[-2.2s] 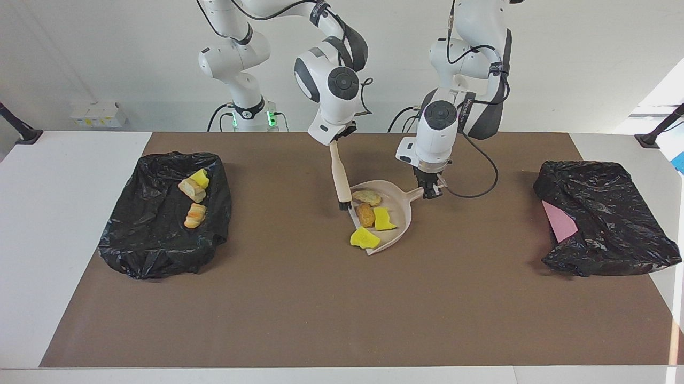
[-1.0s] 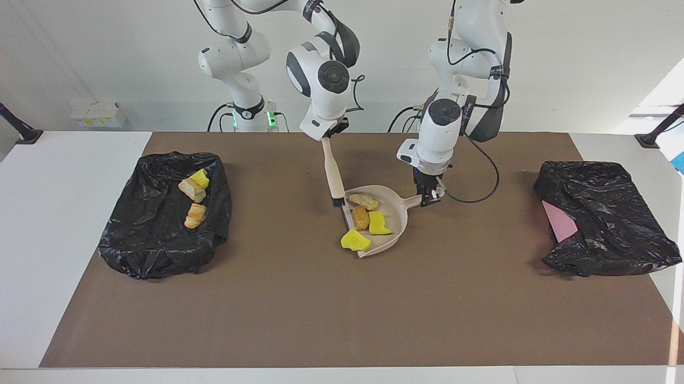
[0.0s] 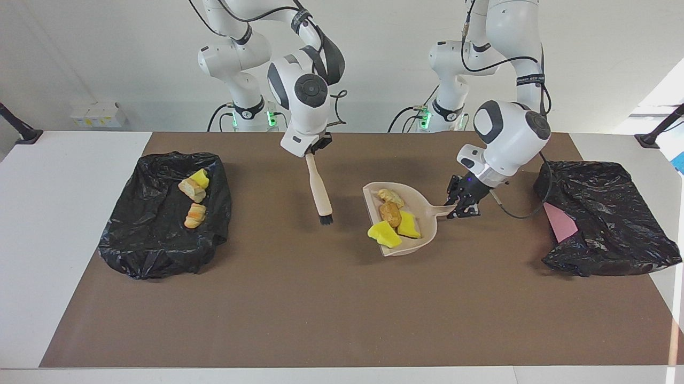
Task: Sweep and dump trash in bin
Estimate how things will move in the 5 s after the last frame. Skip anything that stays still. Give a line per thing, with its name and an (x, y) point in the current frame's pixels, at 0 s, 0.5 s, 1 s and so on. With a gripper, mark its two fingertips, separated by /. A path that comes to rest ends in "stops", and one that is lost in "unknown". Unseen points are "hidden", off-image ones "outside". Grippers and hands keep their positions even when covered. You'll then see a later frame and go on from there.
beige hand brush: (320, 190) (340, 165) (351, 151) stops
beige dustpan: (402, 217) (419, 209) (463, 202) (513, 194) (565, 186) (613, 180) (633, 182) (656, 181) (672, 171) (645, 171) (572, 186)
pale bread piece: (390, 197) (409, 192) (454, 184) (506, 176) (555, 168) (599, 163) (601, 170) (578, 189) (578, 189) (578, 189) hidden
brown nugget: (390, 213) (413, 208) (455, 200) (505, 192) (554, 184) (598, 181) (602, 190) (572, 201) (572, 201) (572, 201) hidden
yellow sponge piece: (384, 234) (421, 230) (462, 223) (513, 215) (563, 206) (608, 201) (626, 208) (647, 210) (621, 224) stops
yellow sponge piece: (408, 225) (429, 220) (474, 211) (526, 202) (577, 192) (623, 185) (632, 187) (642, 189) (613, 203) (617, 208) (619, 208)
robot's left gripper: (446, 209)/(450, 218) (463, 208)/(467, 217) (514, 198)/(518, 207) (572, 184)/(577, 194) (624, 168)/(628, 177) (681, 159)/outside outside outside outside outside (621, 143)/(631, 151)
robot's right gripper: (304, 154)/(312, 153) (331, 129)/(339, 129) (344, 119)/(351, 118) (349, 122)/(355, 122) (347, 123)/(354, 123) (347, 125)/(355, 125) (348, 127)/(360, 127) (314, 123)/(335, 123) (236, 120)/(271, 121) (201, 119)/(240, 123) (188, 126)/(227, 130)

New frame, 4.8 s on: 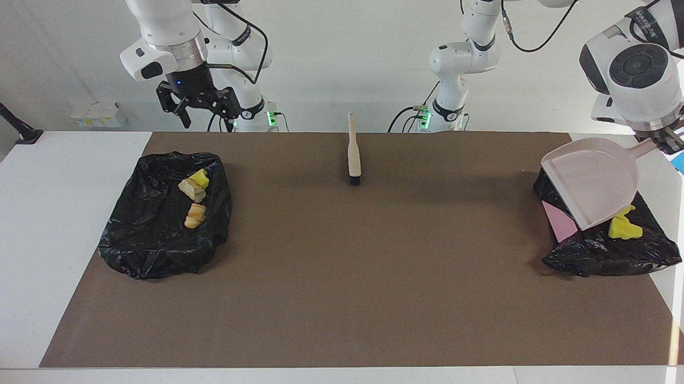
beige dustpan: (593, 178) (524, 203) (471, 212) (408, 231) (373, 239) (355, 242) stops
robot's left gripper: (654, 136)/(662, 146) (562, 158)/(572, 165) (497, 160)/(508, 165) (414, 176)/(425, 179) (374, 194)/(384, 196) (352, 195)/(361, 197) (368, 203)/(397, 205) (423, 221)/(451, 216) (484, 227)/(515, 226) (522, 192)/(556, 192) (533, 160)/(568, 159)
robot's right gripper: (190, 126)/(229, 130) (179, 125)/(217, 131) (178, 123)/(216, 128) (178, 122)/(216, 127) (177, 122)/(215, 128) stops

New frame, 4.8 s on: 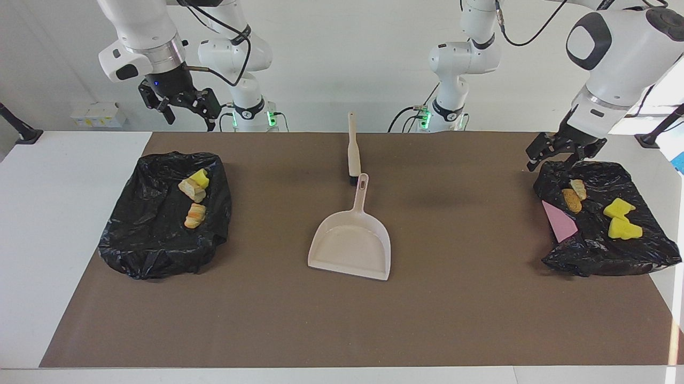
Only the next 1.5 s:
robot's left gripper: (532, 169)/(566, 168) (538, 143)/(573, 142) (535, 142)/(570, 141) (532, 140)/(568, 139)

